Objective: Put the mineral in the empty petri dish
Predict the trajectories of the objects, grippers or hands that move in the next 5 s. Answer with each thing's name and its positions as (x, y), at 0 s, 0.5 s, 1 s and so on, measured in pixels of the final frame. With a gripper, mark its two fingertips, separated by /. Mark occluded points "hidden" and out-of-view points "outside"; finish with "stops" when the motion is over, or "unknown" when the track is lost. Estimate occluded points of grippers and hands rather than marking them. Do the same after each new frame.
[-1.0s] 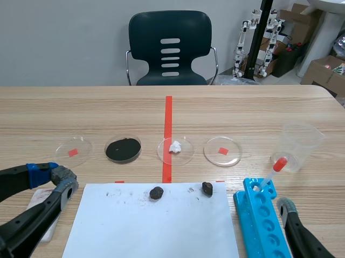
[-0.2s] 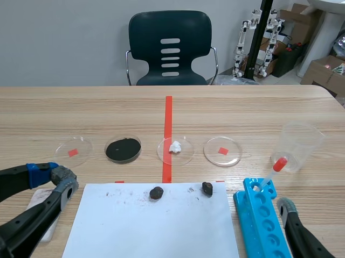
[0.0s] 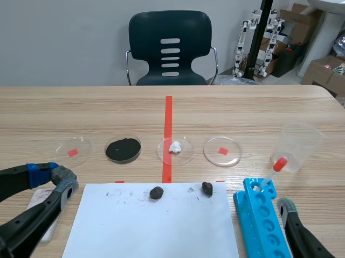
grey mineral rock: (64, 176) (64, 176) (60, 162) (62, 134) (67, 134) (68, 139) (69, 139) (71, 142) (72, 145) (72, 148) (73, 148)
robot's left gripper: (61, 174)/(69, 181) (61, 174)/(69, 181) (57, 156)/(65, 161) (63, 131)/(70, 133) (62, 130)/(68, 130) (65, 138)/(71, 138) (65, 142)/(70, 141) (69, 142)/(74, 142) (70, 145)/(76, 145) (54, 146)/(91, 143) (54, 135)/(92, 133)

